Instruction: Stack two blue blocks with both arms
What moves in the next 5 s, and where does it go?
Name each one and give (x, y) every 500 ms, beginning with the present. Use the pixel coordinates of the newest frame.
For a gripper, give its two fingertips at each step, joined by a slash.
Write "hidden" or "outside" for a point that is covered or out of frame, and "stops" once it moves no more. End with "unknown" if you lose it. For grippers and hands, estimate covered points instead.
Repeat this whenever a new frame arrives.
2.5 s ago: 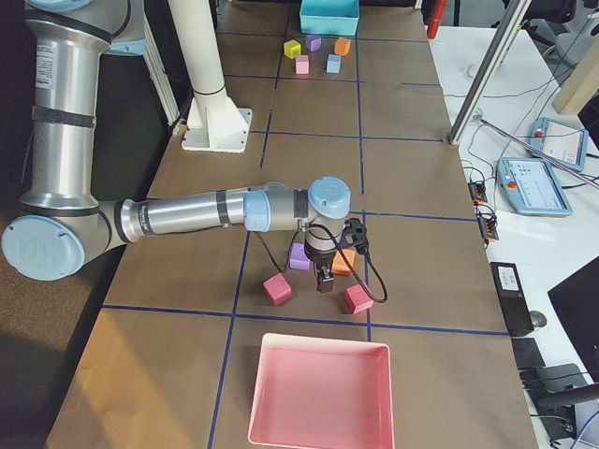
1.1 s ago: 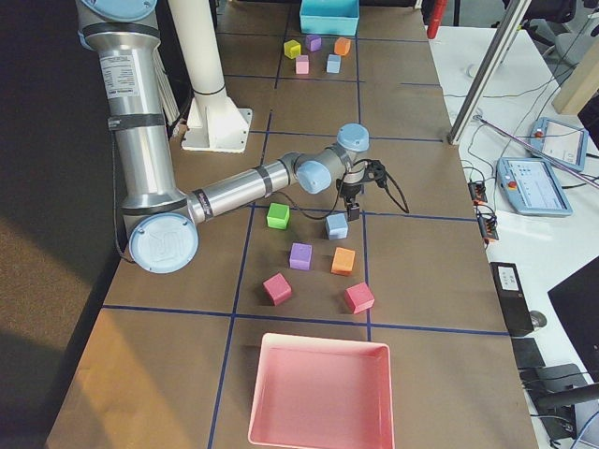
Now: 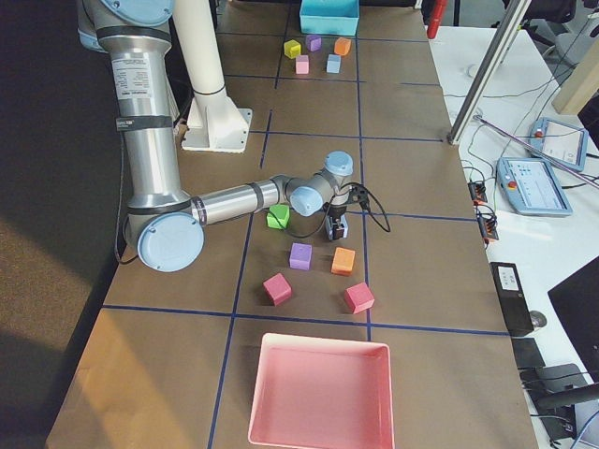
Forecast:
light blue block: (337, 226) (345, 195) (345, 165) (339, 136) (337, 128) stops
robot's left gripper: outside/(324, 1) outside/(323, 1) outside/(323, 1) outside/(323, 1) outside/(323, 1) outside/(323, 1) outside/(326, 0) outside outside (341, 9)/(338, 16) (336, 38)/(334, 46)
robot's right gripper: (331, 220)/(337, 239) (336, 208)/(340, 220) (342, 149)/(343, 159) (336, 125)/(336, 134) (333, 126)/(333, 136) (340, 116)/(340, 130) (366, 126)/(370, 141) (357, 190)/(369, 212) (299, 264)/(310, 295) (278, 282)/(287, 315) (279, 279)/(288, 313)

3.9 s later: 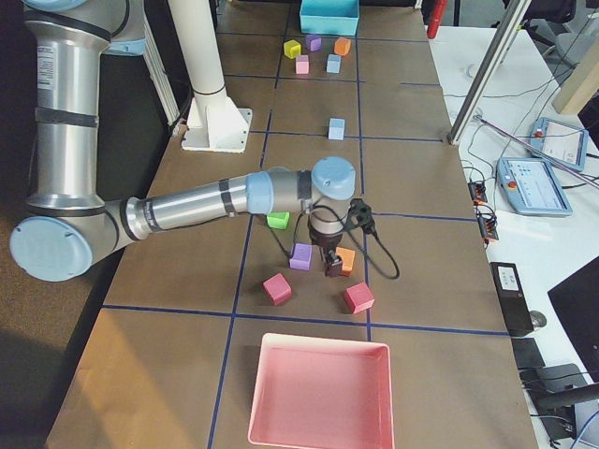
light blue block: (333, 64) (333, 64) (333, 64) (333, 64) (333, 64) (333, 64) (333, 64) (334, 65) (338, 68) (335, 90) (336, 100)
robot's left gripper: outside (343, 2)/(339, 9) (337, 30)/(335, 38) (336, 53)/(334, 61) (335, 55)/(333, 64) (335, 55)/(333, 64) (337, 59)/(335, 68) (337, 63)/(335, 69) (342, 66)/(340, 72) (340, 86)/(340, 94) (337, 104)/(336, 112)
robot's right gripper: (315, 247)/(328, 276) (279, 281)/(287, 314) stops

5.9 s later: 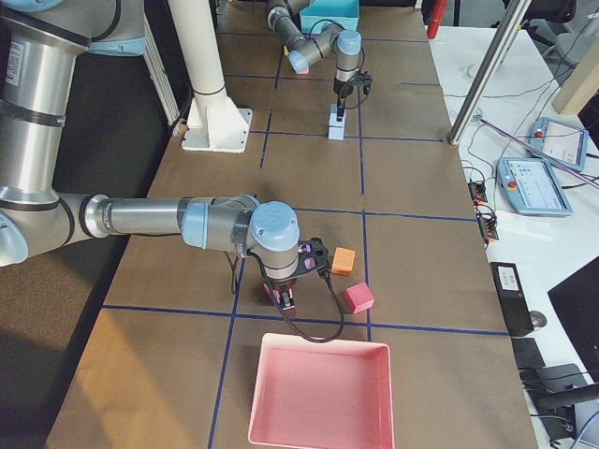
robot's left gripper: (341, 113)/(340, 121) (342, 111)/(341, 122) (348, 94)/(347, 107) (355, 51)/(350, 62) (353, 2)/(347, 10) outside outside stops
robot's right gripper: (279, 279)/(288, 312) (281, 278)/(290, 311) (281, 278)/(291, 311) (283, 278)/(289, 311) (288, 277)/(294, 310) stops

